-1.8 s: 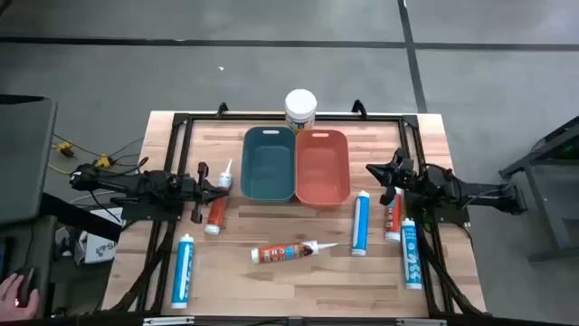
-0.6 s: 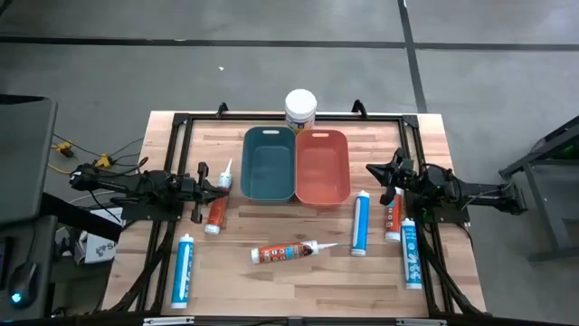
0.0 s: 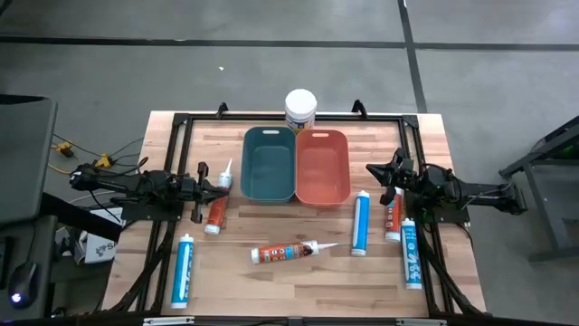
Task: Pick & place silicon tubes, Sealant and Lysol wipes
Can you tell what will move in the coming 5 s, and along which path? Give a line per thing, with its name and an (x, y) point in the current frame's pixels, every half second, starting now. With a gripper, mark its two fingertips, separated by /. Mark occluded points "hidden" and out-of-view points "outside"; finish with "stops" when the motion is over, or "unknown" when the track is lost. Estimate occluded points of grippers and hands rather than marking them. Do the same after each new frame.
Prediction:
robot's left gripper: (229, 195)/(229, 195) (229, 192)/(229, 192) (222, 168)/(223, 172) (212, 151)/(217, 162) (200, 142)/(206, 152) (195, 152)/(203, 160) (186, 168)/(199, 172) (199, 183)/(212, 190) (205, 188)/(218, 192) (209, 189)/(222, 192) (213, 193)/(226, 196)

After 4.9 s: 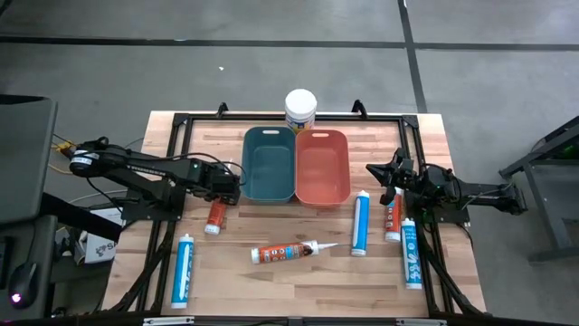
red sealant tube with white nozzle: (219, 202) (218, 202) (217, 201) (216, 201) (215, 202) (214, 200) (212, 177) (210, 157) (211, 150) (213, 147) (217, 142)
robot's left gripper: (212, 193)/(225, 197) (213, 196)/(225, 198) (211, 199)/(223, 202) (209, 203)/(222, 206) (210, 203)/(220, 206) (210, 199)/(220, 202) (211, 177)/(221, 181) (211, 155)/(221, 157) (211, 144)/(221, 146) (214, 142)/(224, 144) (215, 138)/(226, 139)

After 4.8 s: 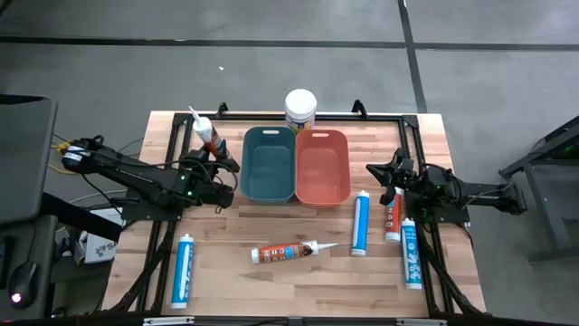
red sealant tube with white nozzle: (214, 144) (221, 139) (227, 133) (245, 128) (257, 137) (257, 148) (258, 157) (259, 166) stops
robot's left gripper: (214, 138)/(224, 139) (215, 135)/(227, 137) (221, 129)/(233, 131) (248, 127)/(259, 130) (256, 141)/(266, 142) (254, 151)/(264, 151) (252, 158)/(262, 158) (250, 158)/(265, 159) (255, 147)/(267, 150) (272, 152)/(276, 155) (271, 188)/(271, 188)

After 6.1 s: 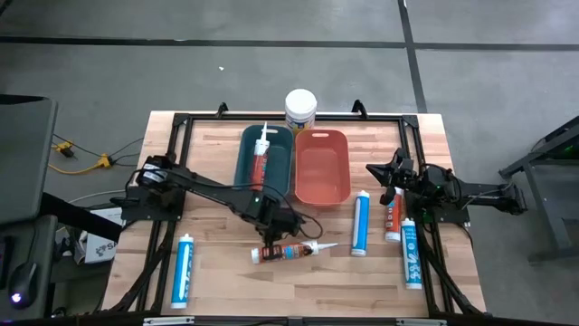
robot's left gripper: (275, 238)/(275, 238) (278, 245)/(278, 245) (282, 242)/(283, 248) (285, 238)/(290, 262) (285, 237)/(289, 260) (284, 239)/(288, 261) (286, 239)/(290, 256) (287, 243)/(290, 253) (288, 247)/(291, 258) (290, 255)/(293, 266) (295, 239)/(301, 250)

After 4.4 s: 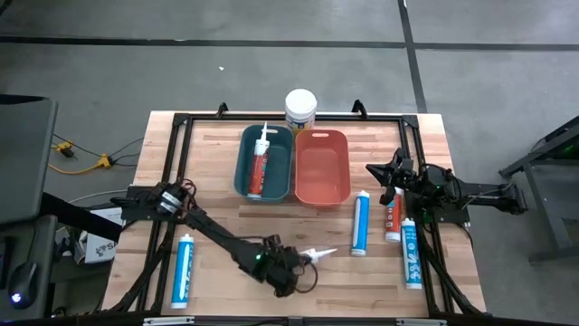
red sealant tube with white nozzle: (289, 262) (292, 248) (290, 236) (281, 221) (277, 193) (272, 170) (272, 154) (278, 153) (273, 146) (267, 146) (267, 151)
robot's left gripper: (289, 257)/(293, 268) (294, 242)/(300, 252) (293, 228)/(300, 239) (282, 213)/(291, 222) (272, 187)/(282, 195) (263, 164)/(274, 171) (264, 151)/(274, 158) (271, 149)/(280, 155) (269, 145)/(279, 148) (264, 147)/(274, 148) (266, 151)/(275, 152)

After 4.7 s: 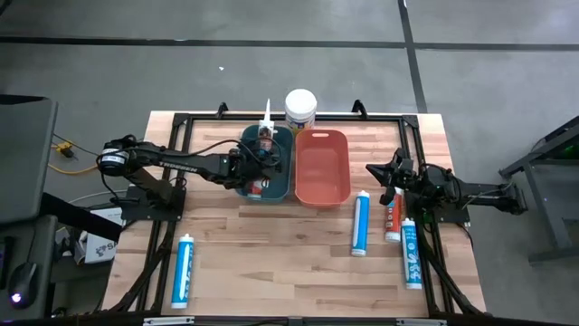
red sealant tube with white nozzle: (265, 147) (269, 154) (272, 161) stops
robot's left gripper: (263, 147)/(272, 149) (266, 151)/(275, 153) (263, 152)/(275, 154) (260, 150)/(276, 153) (259, 150)/(275, 153) (253, 148)/(269, 152) (247, 153)/(263, 161) (235, 180)/(249, 189) (225, 212)/(236, 218) (231, 237)/(235, 240) (223, 229)/(223, 229)

